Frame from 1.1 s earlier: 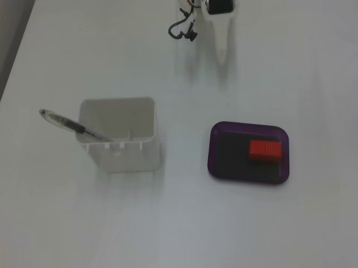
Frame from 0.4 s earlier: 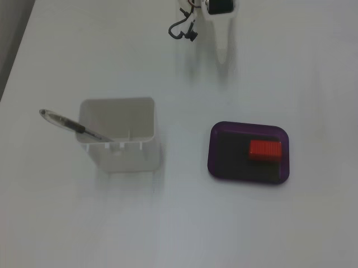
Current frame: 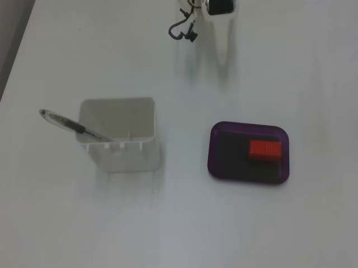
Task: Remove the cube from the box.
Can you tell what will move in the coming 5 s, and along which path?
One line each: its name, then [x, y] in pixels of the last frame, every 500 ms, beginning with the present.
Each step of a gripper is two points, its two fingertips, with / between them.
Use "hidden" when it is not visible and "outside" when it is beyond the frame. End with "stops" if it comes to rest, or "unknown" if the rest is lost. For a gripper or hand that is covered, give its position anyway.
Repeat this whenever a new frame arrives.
red block: [265, 151] [265, 151] [265, 151] [265, 151] [265, 151] [263, 154] [263, 152] [265, 121] [267, 90] [256, 93] [244, 96]
gripper: [222, 57]/[222, 57] [225, 48]/[225, 48] [258, 68]/[262, 74] [271, 114]/[276, 124] [273, 145]/[277, 156] [271, 148]/[275, 158] [252, 152]/[254, 158] [252, 143]/[252, 147] [257, 98]/[258, 102] [239, 86]/[240, 90] [237, 96]/[237, 99]

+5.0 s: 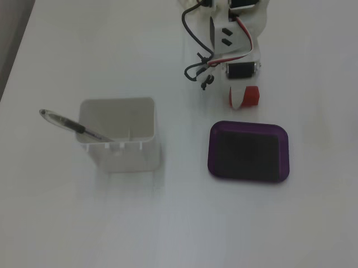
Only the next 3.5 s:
gripper: [237, 96]/[237, 99] [236, 95]/[237, 102] [240, 79]/[243, 91] [238, 43]/[241, 45] [231, 57]/[234, 58] [221, 63]/[222, 68] [221, 62]/[221, 62] [221, 62]/[221, 62]

